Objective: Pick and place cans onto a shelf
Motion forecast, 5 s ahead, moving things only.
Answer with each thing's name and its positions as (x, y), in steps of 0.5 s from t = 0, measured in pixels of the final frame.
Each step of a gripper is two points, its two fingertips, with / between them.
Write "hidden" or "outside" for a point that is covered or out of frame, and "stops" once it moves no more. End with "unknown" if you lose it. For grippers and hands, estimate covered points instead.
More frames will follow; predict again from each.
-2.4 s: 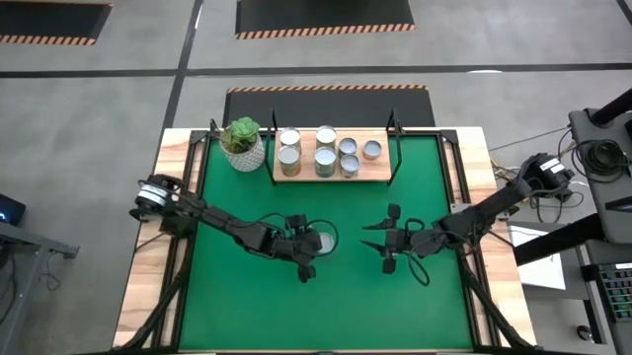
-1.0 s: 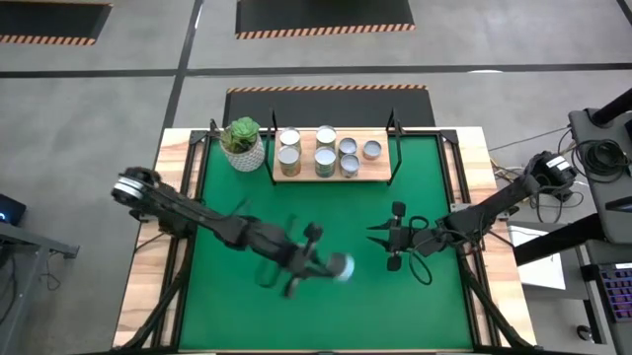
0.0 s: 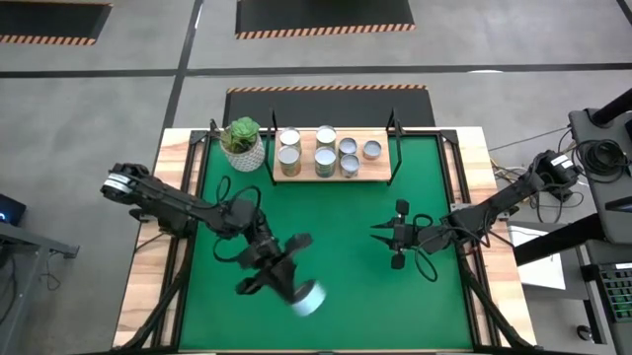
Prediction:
small silver can: (308, 298) (309, 225) hidden hidden (321, 229) (324, 230) (331, 230) (332, 230) (332, 230) (332, 230) hidden
robot's left gripper: (289, 303)/(289, 303) (312, 233)/(312, 233) (313, 232)/(313, 233) (325, 226)/(331, 232) (302, 239)/(302, 244) (310, 231)/(310, 232) (324, 240)/(324, 240) (319, 235)/(319, 235) (322, 233)/(322, 233) stops
robot's right gripper: (370, 235)/(371, 229) (370, 235)/(371, 229) (370, 235)/(371, 229) (371, 235)/(371, 229) (371, 235)/(371, 230) (369, 233)/(370, 229) (371, 232)/(371, 229) (365, 241)/(366, 231) (346, 244)/(350, 222) (333, 237)/(335, 216) (333, 234)/(335, 216)

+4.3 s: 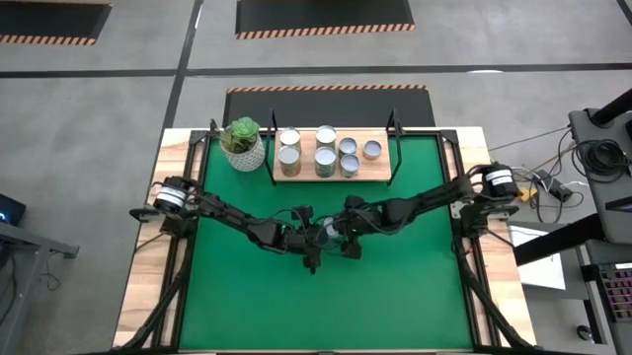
robot's left gripper: (324, 233)/(324, 233) (324, 233)/(324, 233) (319, 233)/(319, 233) (317, 219)/(317, 219) (312, 212)/(312, 212) (304, 195)/(304, 195) stops
robot's right gripper: (335, 241)/(337, 219) (333, 235)/(335, 214) (339, 231)/(340, 214) (371, 190)/(372, 171) (374, 181)/(374, 164) (373, 178)/(374, 162) (373, 179)/(374, 159) (377, 174)/(378, 154) (376, 168)/(376, 164) stops

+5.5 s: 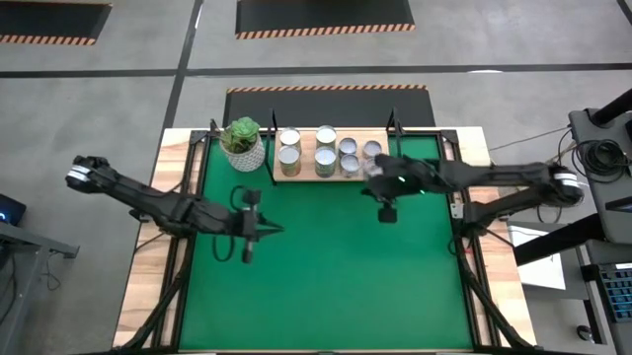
robot's left gripper: (285, 228)/(285, 228) (258, 222)/(258, 222) (248, 219)/(248, 219) (246, 221)/(246, 221) (230, 209)/(230, 209) (239, 185)/(239, 185) stops
robot's right gripper: (361, 191)/(361, 191) (378, 207)/(378, 207) (390, 210)/(390, 210) (396, 213)/(396, 213) (405, 214)/(405, 214) (410, 226)/(410, 226) stops

